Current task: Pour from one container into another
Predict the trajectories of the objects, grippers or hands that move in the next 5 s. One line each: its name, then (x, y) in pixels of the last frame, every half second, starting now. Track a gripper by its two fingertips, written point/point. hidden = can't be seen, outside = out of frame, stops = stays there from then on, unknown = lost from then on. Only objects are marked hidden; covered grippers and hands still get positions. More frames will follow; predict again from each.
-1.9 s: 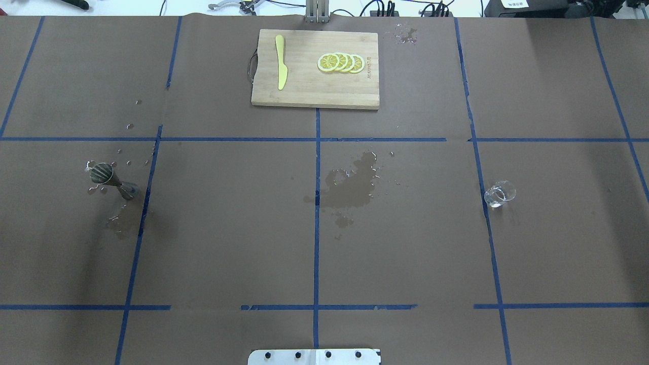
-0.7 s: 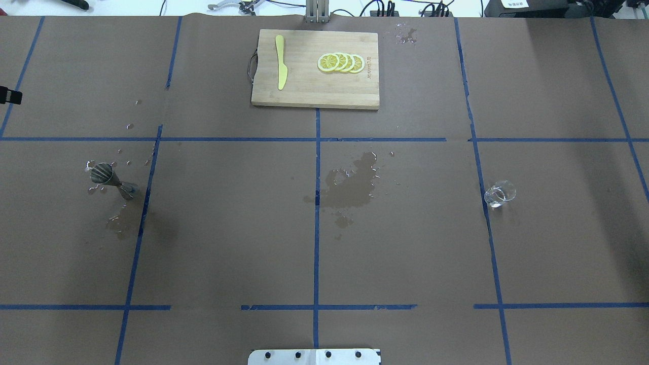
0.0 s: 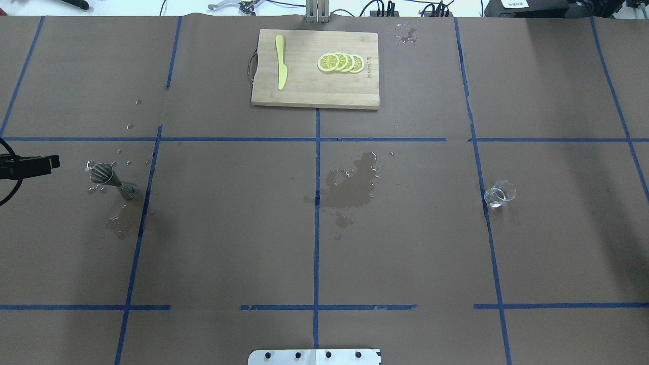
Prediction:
steel jigger: (113, 180) (113, 180) (113, 180) (113, 180) (113, 180) (113, 180) (113, 180) (113, 180) (109, 173) (117, 165) (132, 156)
robot's left gripper: (13, 161)/(58, 162) (47, 200)/(92, 198) (71, 200)/(114, 196) (90, 187)/(129, 183) (93, 180)/(132, 177) (104, 182)/(138, 178) (105, 181)/(134, 178) (114, 178)/(124, 177) (110, 172)/(120, 171) (116, 163)/(126, 162) (126, 151)/(135, 151)
robot's right gripper: outside outside outside outside outside outside outside outside outside (627, 128)/outside (574, 154)/(612, 155)

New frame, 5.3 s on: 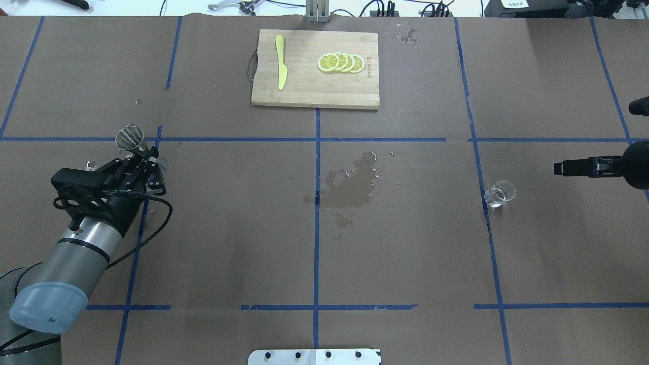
steel jigger: (142, 151) (171, 152) (192, 155) (197, 157) (198, 159) (200, 160) (205, 162) (223, 163) (249, 161) (269, 159) (282, 162)
small clear glass cup: (500, 194) (500, 194) (500, 194) (500, 194) (499, 194) (498, 194) (494, 191) (483, 178) (452, 166) (410, 162) (387, 157)
robot's left gripper: (146, 148)/(155, 149) (176, 148)/(185, 150) (202, 153)/(211, 156) (203, 155)/(212, 158) (204, 158)/(213, 161) (205, 159)/(213, 161) (208, 158)/(216, 161) (214, 158)/(223, 161) (256, 158)/(264, 163) (276, 156)/(284, 161) (281, 162)/(289, 167)
robot's right gripper: (556, 167)/(595, 165) (529, 184)/(571, 184) (506, 192)/(547, 195) (488, 193)/(526, 194) (481, 192)/(518, 193) (481, 191)/(514, 191) (483, 189)/(504, 188) (470, 176)/(491, 173) (438, 168)/(460, 162) (385, 158)/(406, 147) (377, 166)/(397, 152)

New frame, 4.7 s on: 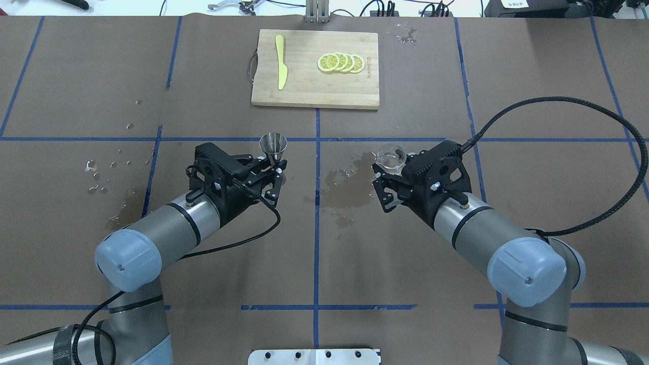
steel jigger: (276, 158) (290, 164) (312, 164) (322, 164) (325, 166) (329, 168) stops
small clear glass cup: (390, 160) (382, 155) (362, 155) (353, 154) (359, 139) (364, 132) (366, 126) (362, 126) (356, 127) (350, 128) (349, 128)
robot's left gripper: (278, 157)/(286, 162) (290, 165)/(298, 171) (314, 165)/(321, 171) (323, 165)/(330, 171) (326, 170)/(332, 176) (330, 174)/(337, 180) (336, 176)/(343, 182) stops
robot's right gripper: (376, 165)/(396, 152) (372, 161)/(392, 145) (355, 164)/(373, 147) (353, 164)/(369, 144) (363, 149)/(378, 128) (360, 144)/(374, 122) (358, 141)/(370, 118) (359, 140)/(369, 117) (357, 144)/(365, 121) (355, 137)/(359, 112) (357, 134)/(359, 109)

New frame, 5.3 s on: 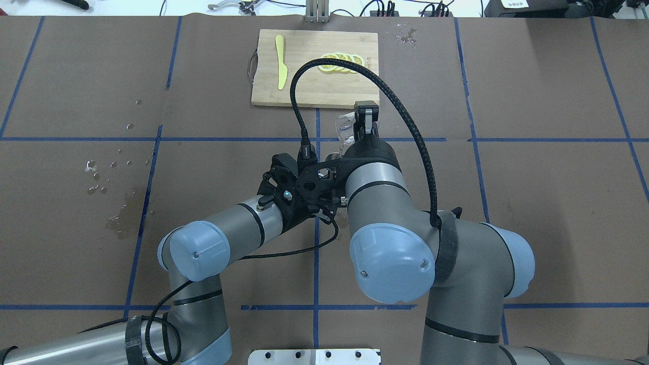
steel jigger: (333, 171) (333, 171) (333, 171) (332, 171) (330, 171) (326, 169) (319, 163) (309, 156) (259, 149) (199, 140) (146, 139)
small clear glass cup: (349, 127) (350, 127) (348, 127) (346, 126) (347, 122) (359, 116) (386, 119) (417, 124) (462, 117) (490, 115) (495, 122)
robot's left gripper: (336, 176)/(342, 182) (335, 176)/(342, 182) (335, 176)/(341, 183) (334, 176)/(341, 182) (333, 176)/(340, 182) (331, 175)/(337, 181) (327, 170)/(334, 176) (309, 156)/(316, 161) (265, 149)/(272, 155) (197, 141)/(204, 146) (150, 135)/(158, 139)
robot's right gripper: (359, 132)/(359, 107) (360, 130)/(360, 106) (359, 132)/(358, 107) (355, 130)/(356, 105) (353, 128)/(360, 102) (354, 124)/(369, 101) (370, 121)/(394, 105) (410, 123)/(437, 112) (450, 126)/(477, 117) (474, 122)/(501, 119) (473, 126)/(498, 127)

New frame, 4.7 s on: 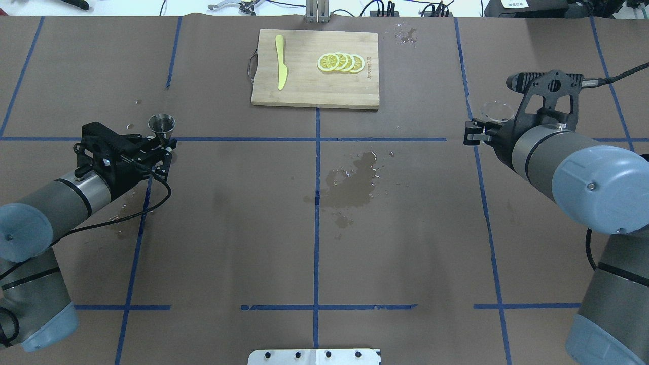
steel jigger: (167, 137) (126, 140) (84, 144) (82, 163) (108, 182) (122, 190) stops
small clear glass cup: (494, 117) (496, 127) (497, 137) (499, 147) (496, 151) (493, 156) (491, 161) (486, 165) (482, 169) stops
robot's left gripper: (167, 137)/(175, 142) (136, 138)/(144, 140) (81, 137)/(90, 137) (87, 164)/(96, 163) (113, 181)/(121, 181) (128, 186)/(137, 186) (129, 187)/(137, 187) (128, 187)/(136, 187) (126, 187)/(136, 188) (123, 187)/(139, 188) (115, 190)/(148, 191)
robot's right gripper: (474, 123)/(500, 123) (474, 130)/(497, 131) (477, 135)/(499, 136) (479, 147)/(501, 148) (475, 152)/(497, 153) (473, 156)/(494, 157) (470, 160)/(491, 161) (465, 165)/(486, 166) (461, 170)/(483, 170) stops

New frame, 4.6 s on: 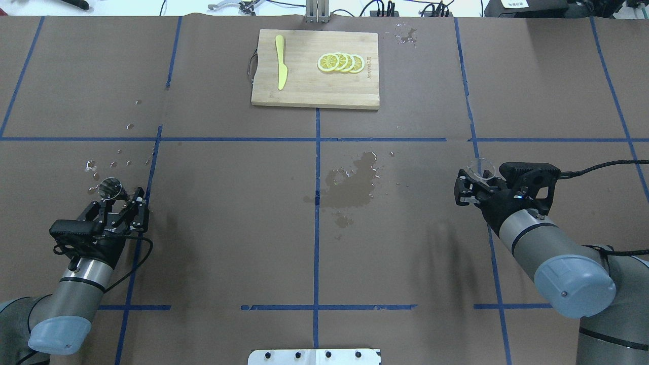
small clear glass cup: (481, 171) (483, 174) (486, 177) (488, 181) (489, 184) (492, 189) (496, 197) (499, 205) (502, 208) (505, 212) (506, 214)
robot's left gripper: (121, 188)/(141, 189) (112, 191)/(150, 193) (111, 194)/(149, 197) (93, 202)/(131, 206) (106, 215)/(142, 222) (103, 226)/(138, 236) (91, 229)/(125, 241) (88, 227)/(122, 239) (84, 227)/(118, 240) (76, 231)/(112, 244) (76, 236)/(112, 249)
robot's right gripper: (461, 172)/(483, 172) (465, 173)/(487, 173) (470, 173)/(491, 173) (473, 175)/(494, 175) (475, 176)/(497, 176) (478, 183)/(499, 183) (481, 196)/(502, 197) (484, 201)/(505, 201) (484, 202)/(507, 202) (478, 205)/(516, 205) (484, 207)/(524, 207)

